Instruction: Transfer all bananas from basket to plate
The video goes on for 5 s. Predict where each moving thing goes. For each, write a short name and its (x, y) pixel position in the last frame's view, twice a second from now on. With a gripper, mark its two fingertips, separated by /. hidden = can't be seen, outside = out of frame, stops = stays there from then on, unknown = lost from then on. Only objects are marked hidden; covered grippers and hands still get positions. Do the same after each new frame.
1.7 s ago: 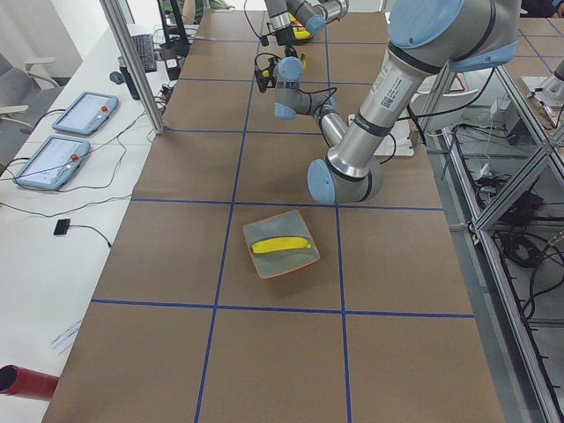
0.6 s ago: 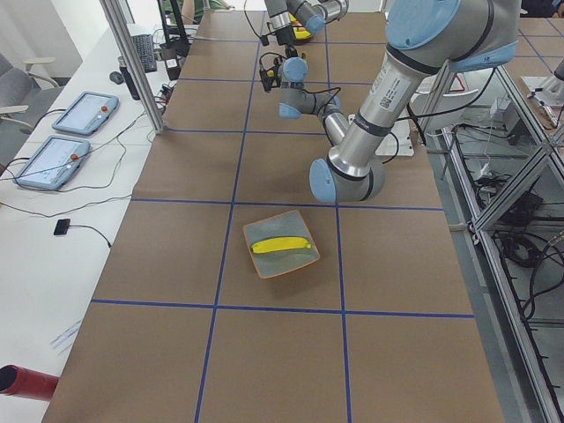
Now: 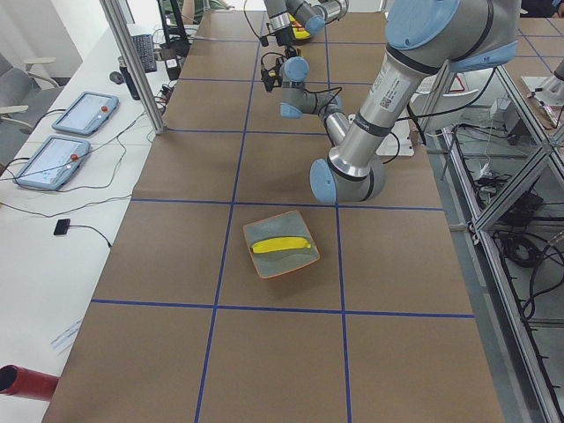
yellow banana: (290, 70) hidden hidden hidden hidden (260, 124) (264, 158) (268, 190) (271, 216) (273, 222) (276, 227)
robot's left gripper: (282, 82)/(279, 72) (282, 82)/(279, 73) (281, 85)/(279, 76) (280, 90)/(277, 81) (271, 104)/(270, 95) (255, 134)/(252, 124) (257, 175)/(255, 165) (264, 207)/(262, 196) (261, 227)/(260, 216) (264, 231)/(262, 220) (271, 236)/(269, 221)
robot's right gripper: (298, 76)/(297, 75) (296, 72)/(294, 70) (292, 64)/(290, 63) (286, 48)/(286, 49) (265, 32)/(268, 31) (253, 35)/(254, 30) (258, 33)/(257, 25) (260, 26)/(258, 18) (261, 24)/(260, 16) stops

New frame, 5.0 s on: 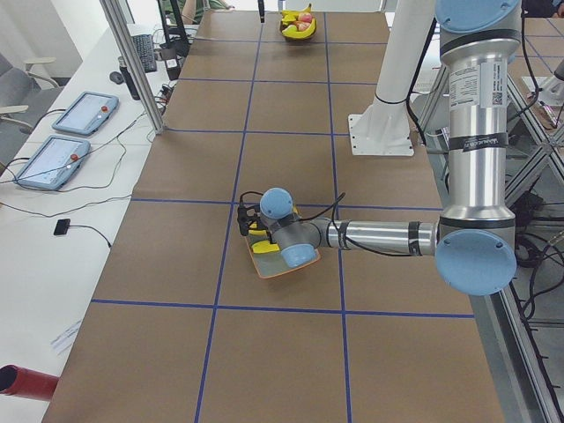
yellow banana: (276, 226) (278, 231) (279, 235) stops
robot's left gripper: (270, 234)/(268, 221) (273, 240)/(270, 215) (260, 235)/(259, 210) (234, 235)/(236, 209) (222, 235)/(225, 209) (222, 236)/(225, 211) (224, 236)/(227, 211) (225, 235)/(228, 210) (226, 234)/(229, 210) (224, 231)/(228, 207) (223, 229)/(227, 205)
robot's right gripper: (263, 22)/(263, 16) (265, 22)/(265, 15) (272, 21)/(271, 14) (278, 12)/(277, 5) (287, 10)/(285, 3) (292, 14)/(291, 10) (295, 11)/(293, 5) (301, 9)/(296, 1) (305, 10)/(301, 2) stops

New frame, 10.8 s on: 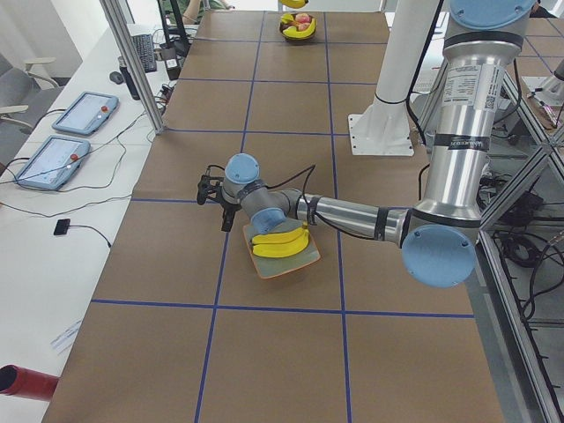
yellow banana: (293, 3) (274, 2) (255, 2) (241, 15) (235, 46) (246, 60) (263, 69) (275, 75) (281, 76) stops
robot's left gripper: (225, 226)/(230, 202) (226, 225)/(230, 201) (226, 218)/(228, 194) (222, 193)/(222, 170) (230, 164)/(229, 141) (245, 130)/(244, 107) (260, 106)/(256, 83) (272, 91)/(269, 69) (278, 91)/(275, 69) (284, 92)/(281, 70) (285, 90)/(282, 68)
robot's right gripper: (308, 2)/outside outside outside (253, 18)/(252, 16) (252, 49)/(251, 47) (269, 69)/(267, 67) (286, 72)/(285, 71) (303, 74)/(301, 73) stops

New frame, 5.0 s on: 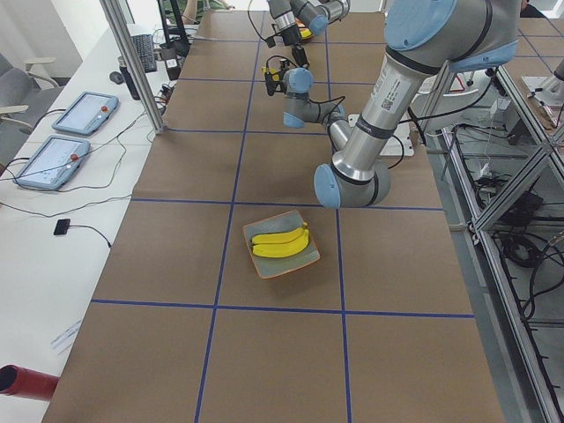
yellow banana: (283, 75) (283, 75) (284, 76) (284, 76) (285, 77) (285, 77) (277, 90) (268, 103) (261, 131) (255, 166) (249, 201)
robot's left gripper: (285, 90)/(282, 68) (286, 89)/(283, 68) (287, 86)/(284, 70) (288, 84)/(286, 72) (288, 83)/(286, 74) (288, 85)/(286, 75) (287, 88)/(286, 78) (275, 106)/(272, 96) (258, 142)/(254, 133) (254, 181)/(249, 172) (257, 208)/(250, 198)
robot's right gripper: (307, 74)/(306, 74) (307, 74)/(306, 74) (307, 74)/(305, 74) (307, 74)/(305, 74) (306, 71)/(303, 71) (304, 68)/(302, 68) (294, 59)/(293, 59) (274, 44)/(276, 45) (263, 45)/(267, 42) (260, 47)/(264, 43) (259, 47)/(264, 43)

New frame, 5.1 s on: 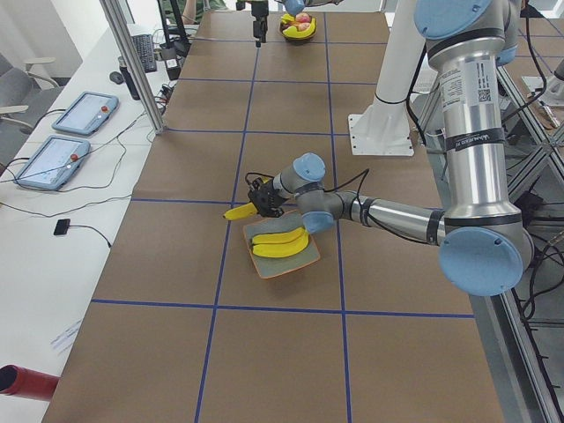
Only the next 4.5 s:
yellow banana: (248, 208) (257, 216) (265, 224) (269, 227) (274, 231) stops
robot's left gripper: (258, 211)/(251, 202) (265, 219)/(258, 210) (274, 226)/(268, 216) (278, 229)/(272, 219) (281, 231)/(270, 214) (281, 227)/(268, 205) (255, 217)/(244, 194) (237, 205)/(229, 183) (233, 203)/(225, 180) (231, 203)/(223, 180)
robot's right gripper: (259, 47)/(264, 43) (259, 48)/(264, 44) (259, 49)/(264, 44) (259, 49)/(264, 45) (259, 49)/(264, 45) (259, 49)/(264, 45) (260, 45)/(264, 40) (268, 30)/(268, 22) (286, 21)/(285, 13) (303, 22)/(303, 16)

